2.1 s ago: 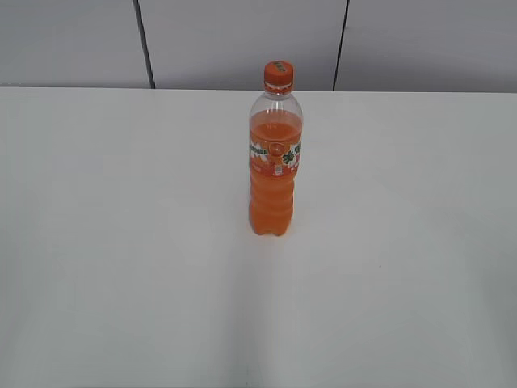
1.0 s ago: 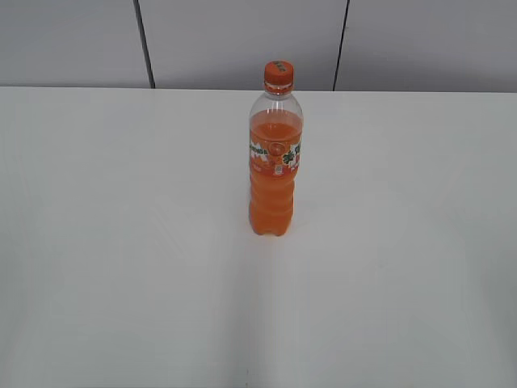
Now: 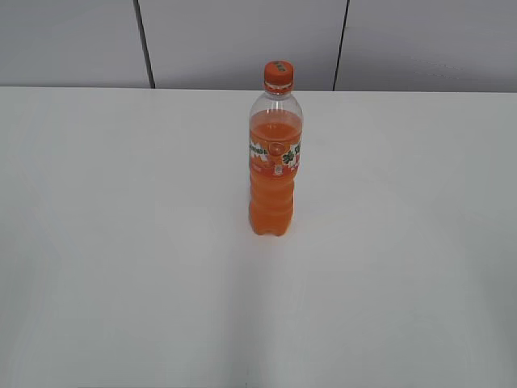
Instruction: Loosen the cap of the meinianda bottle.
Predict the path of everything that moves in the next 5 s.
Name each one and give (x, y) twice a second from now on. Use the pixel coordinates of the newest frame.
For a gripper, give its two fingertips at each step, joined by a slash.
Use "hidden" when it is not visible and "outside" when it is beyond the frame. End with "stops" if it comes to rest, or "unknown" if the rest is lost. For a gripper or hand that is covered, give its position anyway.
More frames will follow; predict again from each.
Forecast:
robot's left gripper: outside outside outside outside outside outside outside (12, 71)/(42, 79) (107, 110)/(126, 125) (179, 133)/(199, 157) (231, 163)/(246, 191)

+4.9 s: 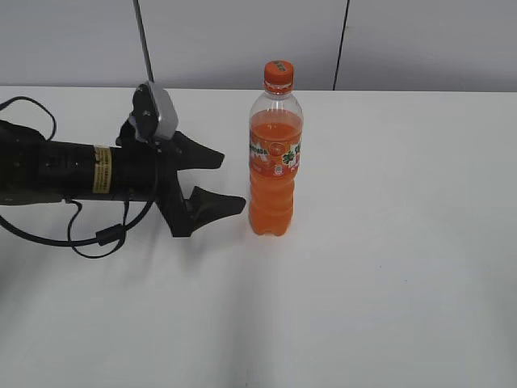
robot's left gripper: (222, 159)/(237, 188) (252, 155)/(266, 183) (273, 163)/(288, 191) (272, 161)/(285, 182) (272, 161)/(284, 178) stops
robot's right gripper: outside outside outside outside outside outside outside outside outside (389, 25)/(430, 17) (268, 51)/(307, 40)

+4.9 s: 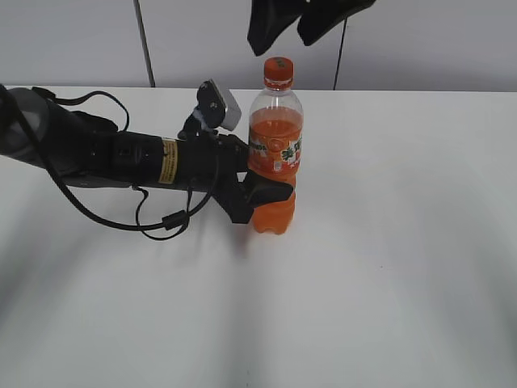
orange bottle cap: (279, 70) (279, 70) (279, 70) (279, 70) (279, 71) (278, 72) (278, 71) (282, 55) (285, 40) (287, 30) hidden
robot's left gripper: (273, 160)/(285, 178) (274, 161)/(286, 178) (274, 161)/(286, 178) (274, 161)/(286, 178) (275, 161)/(286, 178) (274, 161)/(286, 179) (275, 164)/(286, 183) (276, 165)/(286, 184) (280, 163)/(290, 182) (278, 169)/(287, 188) (278, 168)/(287, 188)
robot's right gripper: (274, 50)/(313, 39) (275, 62)/(313, 49) (269, 84)/(306, 71) (278, 81)/(298, 74) (282, 85)/(291, 69) (291, 85)/(289, 64) (300, 84)/(287, 65) (305, 81)/(288, 63) (309, 75)/(291, 55) (308, 46)/(290, 24) (333, 14)/outside

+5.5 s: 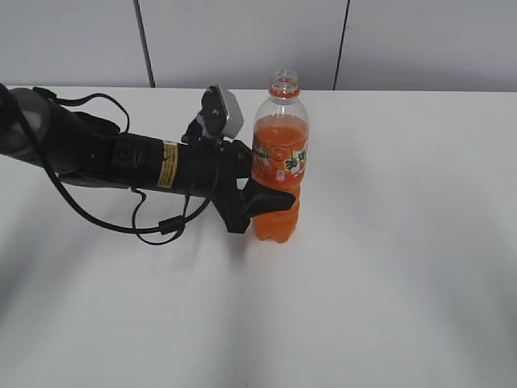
orange bottle cap: hidden hidden (480, 75) (456, 174) (442, 193) (431, 209) stops
robot's left gripper: (278, 168)/(287, 188) (278, 168)/(287, 188) (278, 168)/(287, 188) (278, 168)/(287, 187) (278, 168)/(287, 187) (278, 168)/(287, 187) (258, 164)/(271, 194) (197, 165)/(202, 185) (78, 60)/(107, 75) outside/(24, 86) outside/(6, 57)
robot's right gripper: outside outside (479, 82)/(501, 77) (449, 188)/(468, 185) (431, 211)/(448, 208) (415, 216)/(456, 212) (425, 170)/(468, 167) (454, 111)/(500, 104) (501, 76)/outside outside outside

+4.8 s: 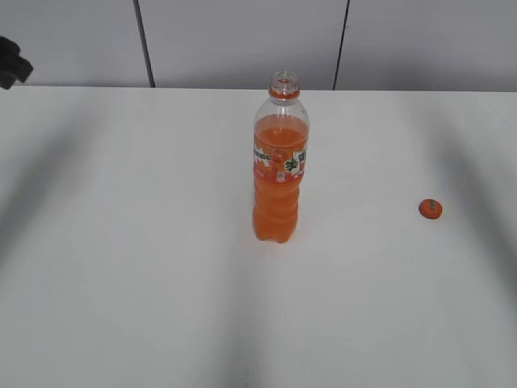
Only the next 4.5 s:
robot's left gripper: outside/(8, 71) outside/(9, 84) outside outside outside outside stops

